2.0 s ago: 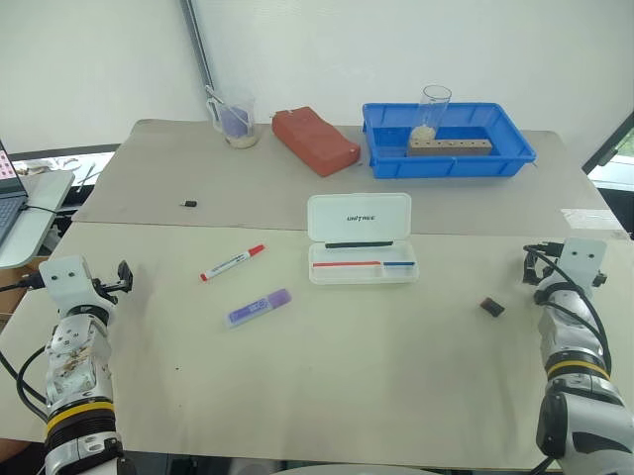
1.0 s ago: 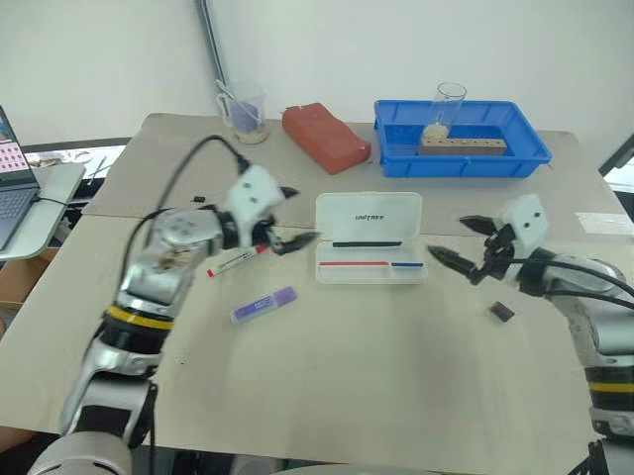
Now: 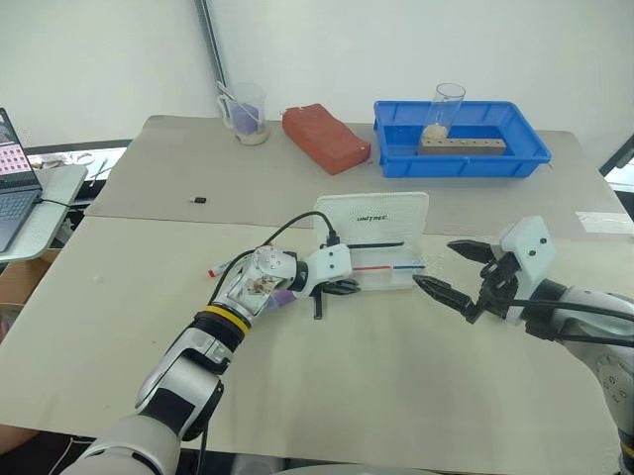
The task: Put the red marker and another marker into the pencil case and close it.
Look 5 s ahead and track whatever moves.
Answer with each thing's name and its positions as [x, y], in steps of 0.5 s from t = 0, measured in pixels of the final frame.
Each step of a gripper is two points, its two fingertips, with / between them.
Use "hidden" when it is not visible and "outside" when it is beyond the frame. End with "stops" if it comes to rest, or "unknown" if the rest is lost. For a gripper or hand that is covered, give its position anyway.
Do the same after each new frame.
translucent white pencil case: [371, 242] [374, 266] [375, 279] [375, 279] [374, 279] [380, 280] [376, 280] stops
red-capped white marker: [240, 259] [240, 259] [240, 259] [239, 260] [238, 259] [247, 236] [300, 238] [369, 286] stops
purple highlighter marker: [263, 306] hidden hidden [263, 306] [263, 305] [268, 302] [265, 304] [260, 307] [263, 306] [264, 304] [286, 303]
left gripper: [362, 289]/[359, 283] [362, 316]/[360, 306] [360, 338]/[358, 308] [341, 313]/[335, 270] [261, 252]/[242, 227] [241, 249]/[230, 237] [290, 250]/[284, 239] [359, 298]/[357, 274] [330, 311]/[320, 270] [274, 316]/[259, 289] [290, 312]/[282, 296]
right gripper: [412, 276]/[447, 244] [409, 292]/[439, 257] [407, 298]/[433, 262] [397, 283]/[421, 244] [344, 268]/[363, 224] [346, 279]/[364, 236] [382, 297]/[403, 258] [396, 302]/[420, 264] [379, 301]/[400, 260] [349, 302]/[361, 254] [358, 308]/[371, 262]

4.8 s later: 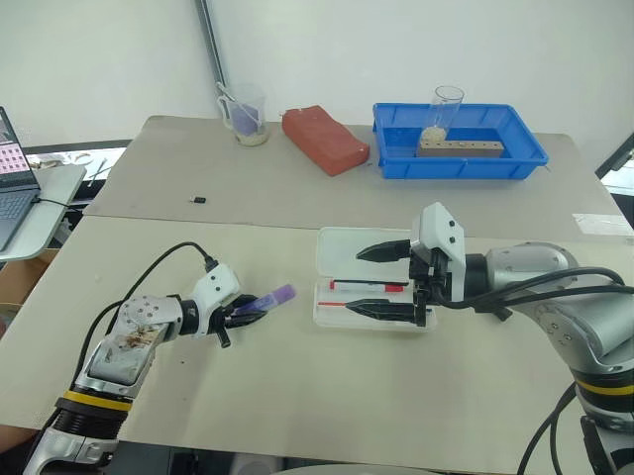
translucent white pencil case: [373, 280] [373, 280] [373, 280] [373, 280] [373, 280] [376, 281] [376, 281] [376, 281] [376, 281] [380, 283] [381, 293]
purple highlighter marker: [263, 304] [322, 302] [353, 307] [359, 313] [356, 314] [358, 314] stops
small black eraser: [499, 312] hidden hidden [499, 312] [499, 310] [501, 311] [445, 310] [414, 318] [410, 321] [412, 323] [414, 325]
left gripper: [267, 313]/[258, 298] [323, 311]/[318, 294] [351, 315]/[349, 297] [363, 321]/[363, 283] [386, 317]/[393, 257] [387, 321]/[396, 259] [366, 326]/[376, 268] [362, 333]/[371, 275] [336, 222]/[325, 199] [335, 218]/[327, 209] [344, 243]/[339, 235]
right gripper: [345, 305]/[356, 256] [379, 313]/[395, 270] [398, 316]/[419, 277] [437, 307]/[464, 275] [480, 309]/[510, 284] [491, 312]/[501, 300] [436, 313]/[440, 303] [410, 325]/[415, 302] [399, 279]/[422, 244] [398, 257]/[429, 220] [406, 258]/[438, 221]

